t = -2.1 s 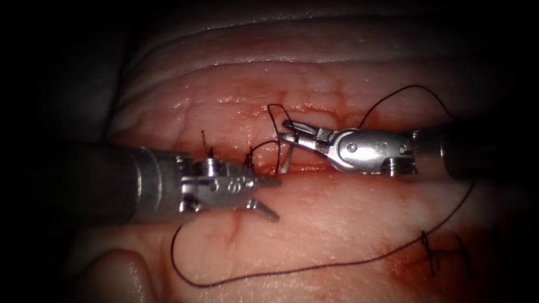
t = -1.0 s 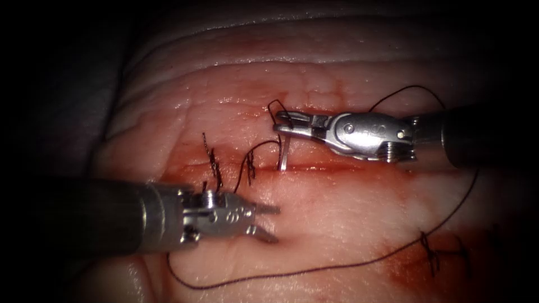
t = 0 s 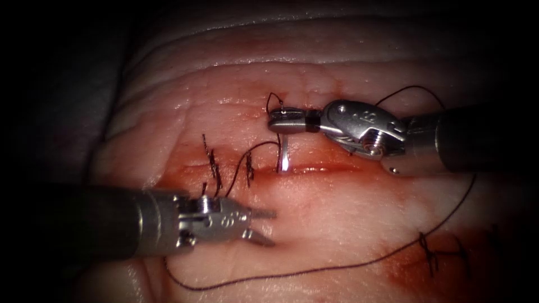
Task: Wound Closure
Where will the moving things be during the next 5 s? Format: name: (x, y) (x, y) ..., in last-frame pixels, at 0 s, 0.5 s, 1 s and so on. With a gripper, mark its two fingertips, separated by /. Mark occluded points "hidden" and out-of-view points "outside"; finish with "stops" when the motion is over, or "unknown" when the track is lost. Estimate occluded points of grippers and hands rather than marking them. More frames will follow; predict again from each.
curved suture needle: (285, 141) (283, 145) (282, 159) (281, 179) (274, 201) (278, 182) (280, 171) (271, 177) (255, 183) (236, 197) (210, 242)
left gripper: (276, 215)/(274, 245) (276, 217)/(274, 246) (272, 220)/(273, 249) (269, 222)/(273, 250) (268, 220)/(270, 249) (274, 201)/(276, 232) (294, 189)/(296, 209) (292, 185)/(292, 197) (271, 179)/(269, 190) (249, 184)/(244, 196) (217, 234)/(212, 252)
right gripper: (271, 114)/(269, 125) (269, 120)/(266, 131) (265, 138)/(263, 148) (262, 157)/(261, 164) (254, 182)/(254, 188) (285, 143)/(287, 153) (315, 126)/(317, 140) (309, 141)/(310, 162) (291, 156)/(289, 187) (277, 172)/(273, 207) (278, 191)/(277, 206)

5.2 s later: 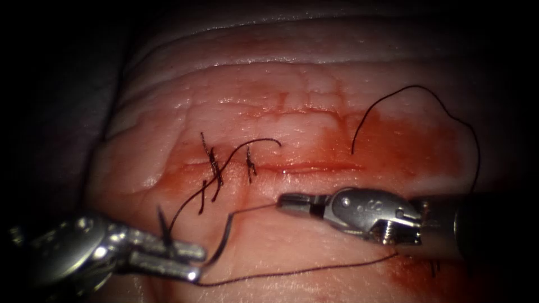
curved suture needle: (199, 259) (161, 273) (122, 281) (87, 268) (99, 242) (77, 231) (55, 199) (40, 175) (51, 180) (59, 180) (52, 175)
black suture thread: (332, 202) (329, 201) (325, 198) (318, 193) (326, 192) (313, 189) (301, 178) (291, 171) (288, 177) (262, 191) (250, 186)
left gripper: (205, 253)/(199, 275) (149, 280)/(143, 291) (99, 296)/(92, 300) (74, 275)/(70, 285) (91, 247)/(86, 269) (69, 232)/(64, 255) (46, 205)/(41, 222) (29, 185)/(25, 196) (41, 189)/(37, 200) (49, 188)/(44, 201) (41, 183)/(37, 196)
right gripper: (279, 199)/(278, 205) (283, 218)/(281, 253) (287, 221)/(283, 276) (281, 167)/(279, 213) (287, 238)/(286, 245) (261, 274)/(261, 302) (271, 209)/(269, 245) (280, 166)/(276, 200) (278, 220)/(277, 226) (258, 289)/(258, 300) (266, 235)/(269, 288)

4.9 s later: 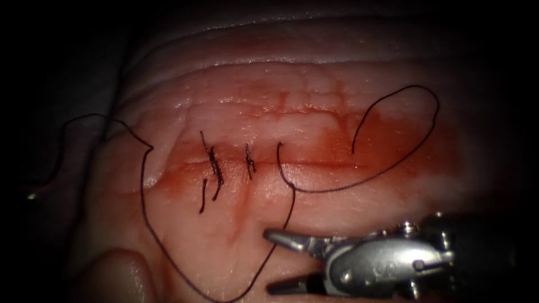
curved suture needle: (51, 175) (55, 175) (58, 175) (61, 175) (60, 176) (60, 177) (61, 177) (62, 178) (66, 178) stops
black suture thread: (251, 185) (245, 189) (238, 193) (232, 197) (226, 202) (223, 204) (223, 204) (223, 204) (220, 207) (209, 215) (209, 216)
left gripper: (40, 183)/(36, 196) (45, 183)/(40, 195) (49, 182)/(45, 194) (52, 181)/(48, 194) (51, 182)/(47, 195) (51, 183)/(46, 195) (52, 183)/(48, 196) (54, 183)/(50, 196) (59, 183)/(54, 195) stops
right gripper: (264, 233)/(268, 290) (270, 244)/(272, 284) (276, 255)/(277, 279) (277, 263)/(278, 278) (261, 257)/(266, 296) (279, 208)/(283, 257) (293, 173)/(294, 208) (290, 169)/(288, 179) (286, 211)/(285, 220) (275, 287)/(274, 289) (285, 249)/(286, 278)

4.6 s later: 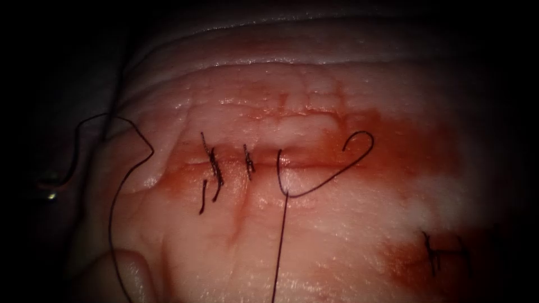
curved suture needle: (67, 178) (68, 178) (70, 178) (72, 178) (73, 178) (74, 178) (74, 178) (74, 178) (75, 179) (80, 180) (80, 180)
black suture thread: (206, 217) (210, 216) (212, 215) (214, 215) (208, 219) (198, 225) (190, 227) (190, 223) (193, 219) (201, 219) (203, 219)
left gripper: (60, 183)/(56, 196) (60, 183)/(56, 196) (63, 183)/(59, 196) (65, 183)/(61, 196) (66, 183)/(63, 196) (67, 184)/(64, 197) (67, 184)/(63, 198) (67, 184)/(63, 198) (68, 185)/(64, 199) (73, 186)/(69, 199) (74, 186)/(70, 199)
right gripper: (272, 302)/(272, 302) (288, 236)/(289, 272) (307, 179)/(307, 228) (310, 171)/(308, 195) (297, 229)/(296, 237) (281, 298)/(281, 302) (272, 302)/(272, 302) (270, 302)/(270, 302) (272, 300)/(272, 302) (305, 261)/(304, 294) (331, 168)/(320, 213)

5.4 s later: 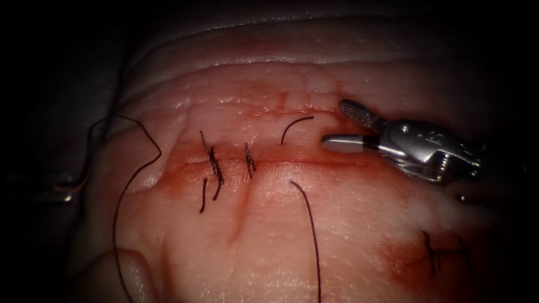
curved suture needle: (81, 179) (81, 179) (81, 179) (85, 179) (99, 168) (150, 119) (202, 69) (249, 77) (258, 86) stops
black suture thread: (204, 219) (204, 219) (205, 219) (207, 217) (211, 215) (219, 213) (228, 210) stops
left gripper: (75, 185)/(72, 199) (75, 185)/(72, 199) (75, 185)/(72, 199) (81, 187)/(77, 200) (97, 178)/(94, 190) (159, 123)/(158, 135) (220, 69)/(222, 79) (232, 35)/(250, 89) (228, 71)/(242, 150) (285, 140)/(283, 224) (315, 181)/(310, 247)
right gripper: (341, 104)/(323, 141) (319, 88)/(298, 119) (298, 113)/(295, 122) (297, 95)/(293, 104) (300, 82)/(297, 93) (325, 81)/(320, 106) (349, 81)/(344, 120) (358, 86)/(352, 130) (363, 91)/(357, 134) (365, 93)/(359, 137) (363, 99)/(357, 143)

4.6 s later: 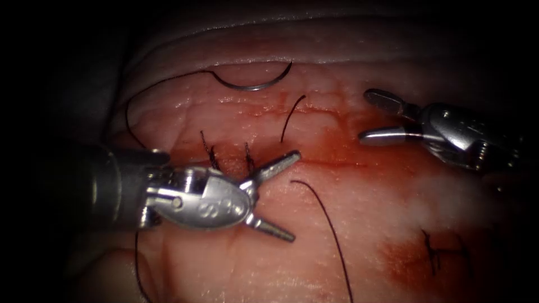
black suture thread: (227, 212) (227, 211) (228, 210) (228, 210) (232, 201) (232, 199) (237, 200) (243, 190) (241, 183) (238, 183) (236, 183)
left gripper: (300, 155)/(294, 240) (319, 188)/(314, 248) (339, 221)/(334, 257) (358, 253)/(355, 265) (344, 202)/(340, 214) (341, 192)/(337, 205) (333, 151)/(312, 237) (368, 188)/(333, 263) (392, 240)/(355, 289) (367, 271)/(349, 297) (347, 296)/(344, 302)
right gripper: (365, 93)/(359, 137) (362, 100)/(356, 145) (359, 106)/(353, 152) (356, 113)/(350, 160) (329, 112)/(321, 166) (301, 110)/(293, 165) (292, 134)/(290, 144) (306, 92)/(302, 100) (300, 72)/(296, 80) (298, 75)/(295, 83) (297, 77)/(294, 85)

